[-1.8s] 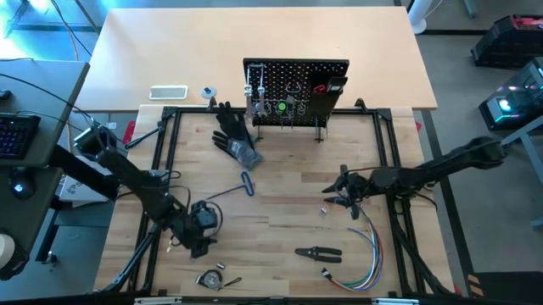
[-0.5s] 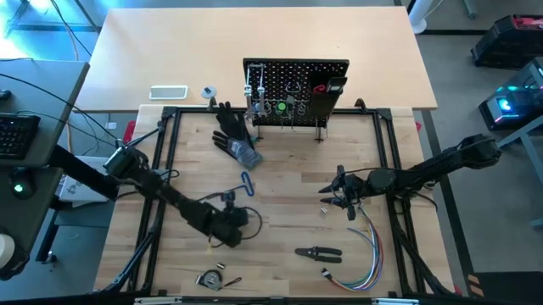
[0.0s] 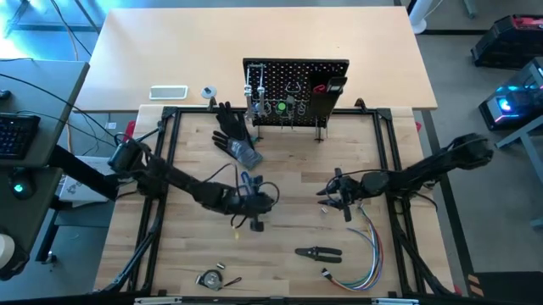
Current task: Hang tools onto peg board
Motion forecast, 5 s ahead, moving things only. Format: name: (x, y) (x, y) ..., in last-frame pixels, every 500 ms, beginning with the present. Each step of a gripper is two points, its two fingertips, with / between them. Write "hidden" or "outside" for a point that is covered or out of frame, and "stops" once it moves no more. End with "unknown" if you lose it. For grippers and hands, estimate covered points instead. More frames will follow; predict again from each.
small silver wrench: hidden (298, 209) (288, 220) (286, 221) hidden hidden hidden hidden hidden hidden hidden
robot's left gripper: (276, 201)/(276, 201) (293, 196)/(293, 196) (282, 208)/(282, 208) (285, 213)/(282, 221) (283, 216)/(280, 222) (282, 216)/(281, 219) (279, 206)/(279, 206) (283, 201)/(282, 208) (282, 202)/(280, 211) (282, 201)/(280, 210) (280, 195)/(279, 204)
robot's right gripper: (317, 202)/(316, 195) (301, 207)/(300, 200) (296, 216)/(295, 209) (294, 226)/(294, 219) (296, 224)/(296, 217) (296, 204)/(296, 201) (295, 198)/(295, 196) (302, 197)/(302, 195) (303, 199)/(303, 197) (297, 207)/(298, 205) (296, 207)/(296, 206)

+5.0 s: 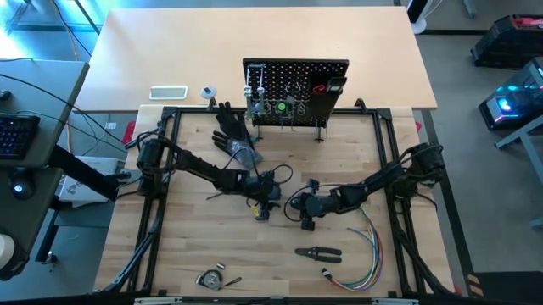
small silver wrench: hidden hidden (280, 201) (286, 172) (293, 142) (294, 138) (292, 138) (291, 139) (289, 139) (287, 141) (284, 148)
robot's left gripper: (280, 195)/(279, 204) (272, 201)/(272, 203) (274, 200)/(273, 201) (280, 173)/(280, 175) (286, 140)/(286, 142) (287, 139)/(288, 141) (288, 141)/(289, 143) (286, 139)/(287, 141) (285, 138)/(286, 140) (279, 139)/(283, 146) (273, 148)/(277, 156)
robot's right gripper: (296, 207)/(296, 206) (295, 207)/(295, 206) (299, 204)/(299, 202) (310, 186)/(312, 181) (301, 171)/(303, 166) (301, 149)/(303, 144) (284, 144)/(286, 139) (280, 142)/(282, 137) (280, 137)/(281, 136) (278, 136)/(278, 136) (276, 149)/(276, 149)

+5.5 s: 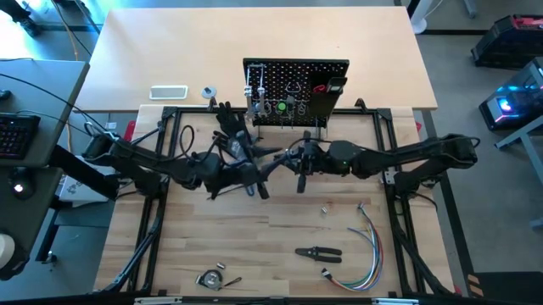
small silver wrench: (281, 156) (276, 164) (276, 169) (277, 168) (277, 164) (278, 152) (271, 133) (264, 116) (262, 110) stops
robot's left gripper: (283, 148)/(286, 157) (273, 152)/(276, 159) (276, 165)/(277, 172) (281, 171)/(281, 173) (282, 165)/(282, 165) (283, 160)/(283, 160) (275, 138)/(275, 138) (268, 122)/(268, 122) (265, 115)/(265, 115) (268, 118)/(268, 120) (267, 112)/(269, 118)
robot's right gripper: (274, 157)/(274, 157) (274, 160)/(274, 160) (273, 169)/(273, 168) (273, 173)/(272, 172) (272, 168)/(272, 165) (281, 166)/(281, 156) stops

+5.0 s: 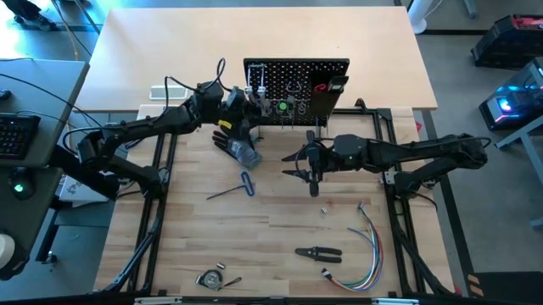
robot's left gripper: (267, 112)/(269, 118) (258, 132)/(260, 140) (251, 161)/(252, 171) (254, 189)/(254, 199) (256, 193)/(257, 202) (261, 196)/(261, 205) stops
robot's right gripper: (282, 170)/(282, 160) (283, 172)/(283, 162) (297, 190)/(296, 181) (320, 210)/(319, 201) (324, 212)/(321, 204) (327, 207)/(324, 201) (324, 209)/(323, 205) (323, 208)/(323, 205) (320, 207)/(320, 207) (320, 206)/(320, 206) (315, 203)/(318, 197)

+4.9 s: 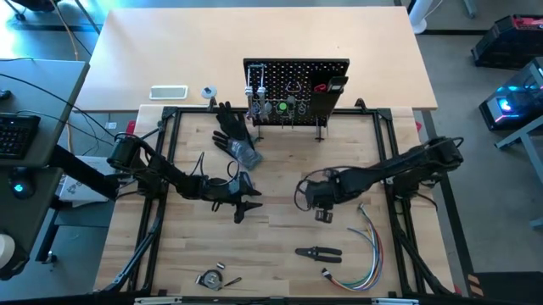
small metal socket: hidden hidden hidden hidden hidden hidden (313, 169) (317, 139) (325, 90) (326, 56) (325, 56)
robot's right gripper: (317, 201)/(318, 196) (320, 215)/(326, 209) (315, 212)/(324, 207) (318, 208)/(321, 205) (319, 207)/(321, 205) (316, 201)/(319, 199) (312, 184)/(315, 181) (313, 145)/(316, 141) (325, 92)/(328, 88) (325, 51)/(329, 46) (324, 54)/(327, 51)

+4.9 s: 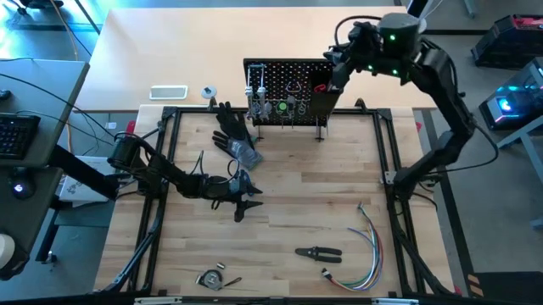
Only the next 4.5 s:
robot's right gripper: (325, 54)/(328, 50) (327, 57)/(329, 55) (325, 63)/(327, 60) (324, 66)/(328, 61) (327, 63)/(331, 57) (360, 56)/(365, 47) (353, 129)/(352, 119) (334, 185)/(331, 175) (322, 220)/(320, 212) (323, 246)/(321, 237)

